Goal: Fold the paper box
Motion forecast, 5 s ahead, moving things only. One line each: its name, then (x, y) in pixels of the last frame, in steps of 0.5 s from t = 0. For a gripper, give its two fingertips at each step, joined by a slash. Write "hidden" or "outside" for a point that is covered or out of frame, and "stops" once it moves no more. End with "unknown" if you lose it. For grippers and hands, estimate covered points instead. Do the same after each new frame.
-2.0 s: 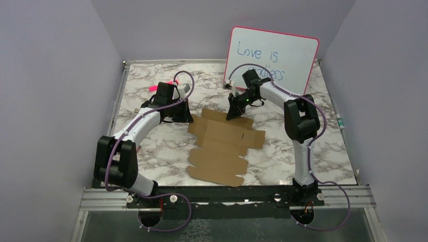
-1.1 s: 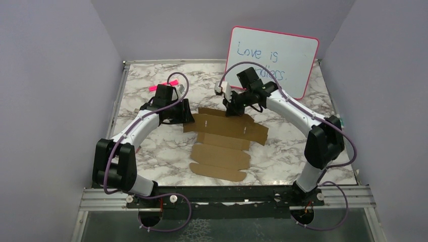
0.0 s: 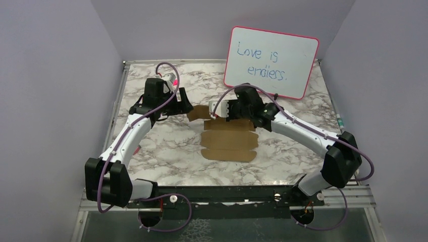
brown cardboard box: (227, 132) (230, 134) (233, 137) (235, 140) stops
robot's left gripper: (178, 109)/(192, 107) (179, 115)/(193, 113) (184, 118)/(197, 115) (190, 120)/(202, 116) (194, 115)/(205, 112) (202, 117)/(209, 116) (206, 121)/(211, 120) (209, 126)/(213, 126) (201, 134)/(209, 133) (205, 133)/(211, 131) (214, 133)/(219, 132)
robot's right gripper: (227, 107)/(227, 107) (229, 119)/(229, 119) (232, 120)/(232, 119) (235, 119)/(235, 119) (235, 119)/(235, 119) (234, 119)/(234, 119) (234, 119)/(234, 119) (233, 121)/(233, 120) stops

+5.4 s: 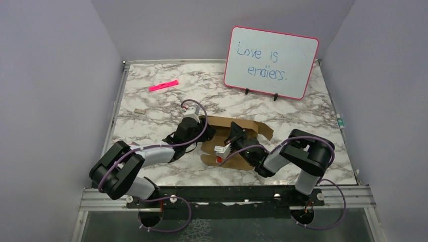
robot's left gripper: (208, 130)/(215, 130) (206, 131)/(213, 130) (217, 129)/(222, 129) (212, 130)/(218, 131) (198, 117)/(203, 116) (209, 122)/(211, 121) (210, 124)/(214, 123) (198, 116)/(206, 116) (189, 114)/(201, 116) (195, 119)/(198, 120) (200, 122)/(202, 122)

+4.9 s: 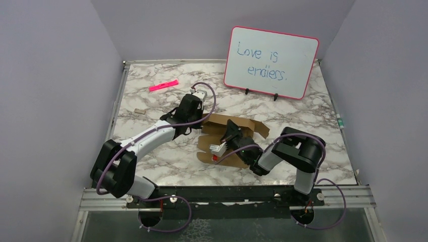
robot's left gripper: (200, 121)/(202, 122) (204, 127)/(206, 128) (207, 134)/(209, 134) (201, 127)/(211, 128) (174, 119)/(186, 117) (181, 123)/(193, 123) (191, 124)/(202, 127) (193, 127)/(204, 130) (196, 125)/(206, 128) (198, 123)/(207, 126) (198, 122)/(207, 124)

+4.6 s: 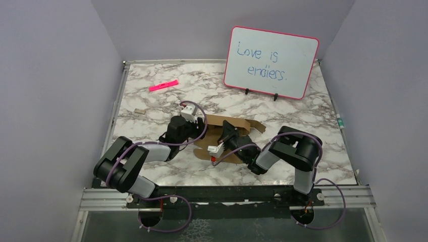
brown cardboard box: (225, 138) (224, 139) (224, 139) (223, 139) (222, 139) (220, 139) (218, 139) (217, 139) (216, 138) (215, 138) (213, 139)
robot's left gripper: (198, 123)/(207, 126) (198, 122)/(207, 124) (198, 121)/(208, 121) (199, 119)/(207, 118) (200, 119)/(206, 117) (199, 120)/(203, 119) (195, 120)/(198, 119) (192, 120)/(196, 120) (193, 119)/(198, 118) (195, 118)/(199, 117) (188, 123)/(199, 121)
robot's right gripper: (222, 122)/(222, 122) (223, 122)/(223, 122) (222, 122)/(222, 122) (221, 122)/(221, 122) (220, 122)/(220, 122) (218, 124)/(217, 123) (215, 127)/(216, 123) (215, 125)/(215, 123) (215, 127)/(215, 124) (215, 127)/(216, 124) (216, 131)/(217, 124)

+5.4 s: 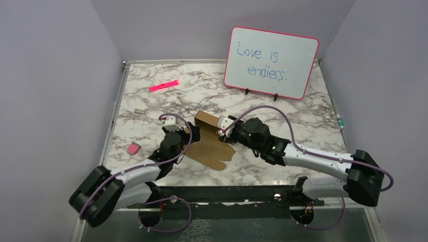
brown cardboard box: (211, 140) (209, 140) (209, 140) (209, 140) (209, 142) (207, 144) (208, 144) (209, 144) (209, 145) (209, 145) (202, 138)
robot's left gripper: (183, 127)/(198, 125) (179, 113)/(196, 110) (189, 112)/(204, 109) (194, 115)/(206, 114) (192, 123)/(202, 121) (183, 129)/(196, 126) (190, 128)/(205, 128) (205, 139)/(220, 144) (211, 143)/(226, 150) (214, 141)/(228, 148) (214, 137)/(229, 143)
robot's right gripper: (218, 130)/(223, 119) (226, 130)/(236, 127) (230, 132)/(238, 132) (226, 130)/(233, 130) (225, 127)/(230, 127) (221, 129)/(229, 128) (235, 129)/(245, 127) (247, 128)/(256, 127) (243, 128)/(251, 125) (240, 128)/(241, 128) (236, 130)/(237, 130)

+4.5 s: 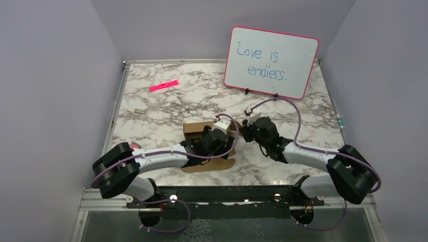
brown cardboard box: (209, 145) (202, 138) (200, 135) (199, 134) (198, 134) (197, 134) (197, 134) (197, 134) (195, 134) stops
robot's left gripper: (214, 141)/(229, 148) (214, 137)/(229, 144) (211, 136)/(224, 140) (208, 130)/(218, 133) (205, 133)/(217, 136) (209, 135)/(224, 141) (209, 134)/(217, 137) (206, 131)/(214, 133) (206, 136)/(213, 137) stops
robot's right gripper: (240, 128)/(241, 128) (236, 130)/(237, 130) (236, 132)/(236, 132) (235, 133)/(236, 133) (234, 134)/(235, 134) (234, 134)/(235, 134) (234, 134)/(234, 134) (233, 136)/(234, 135) (234, 131)/(237, 128) (232, 132)/(236, 130) (219, 136)/(221, 133)

